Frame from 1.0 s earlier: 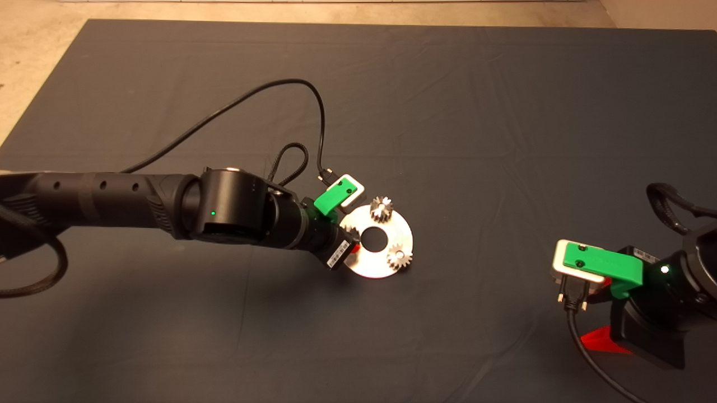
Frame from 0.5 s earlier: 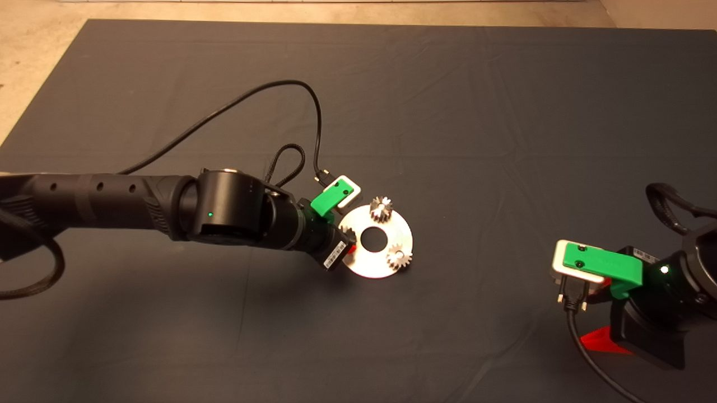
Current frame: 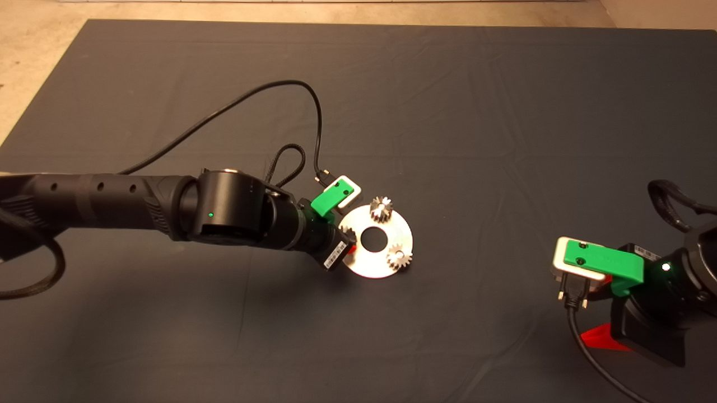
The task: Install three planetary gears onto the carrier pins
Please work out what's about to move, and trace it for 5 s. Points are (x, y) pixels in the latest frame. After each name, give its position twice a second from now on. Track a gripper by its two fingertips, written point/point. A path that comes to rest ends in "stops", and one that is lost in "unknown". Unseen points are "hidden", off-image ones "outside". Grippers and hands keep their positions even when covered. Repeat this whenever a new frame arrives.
robot's left gripper: (339, 236)/(348, 245) (340, 237)/(348, 245) (339, 237)/(349, 246) (337, 236)/(350, 248) (337, 235)/(352, 249) (338, 235)/(352, 249) (319, 250)/(333, 265) (292, 281)/(305, 300) (264, 331)/(282, 353) (235, 363)/(254, 384) (219, 365)/(240, 382)
robot's right gripper: (584, 338)/(589, 303) (583, 338)/(587, 303) (581, 338)/(585, 302) (581, 338)/(585, 302) (581, 338)/(585, 302) (581, 338)/(585, 302) (580, 337)/(584, 302) (536, 362)/(539, 323) outside/(485, 368) (530, 384)/(545, 356) (542, 348)/(561, 328)

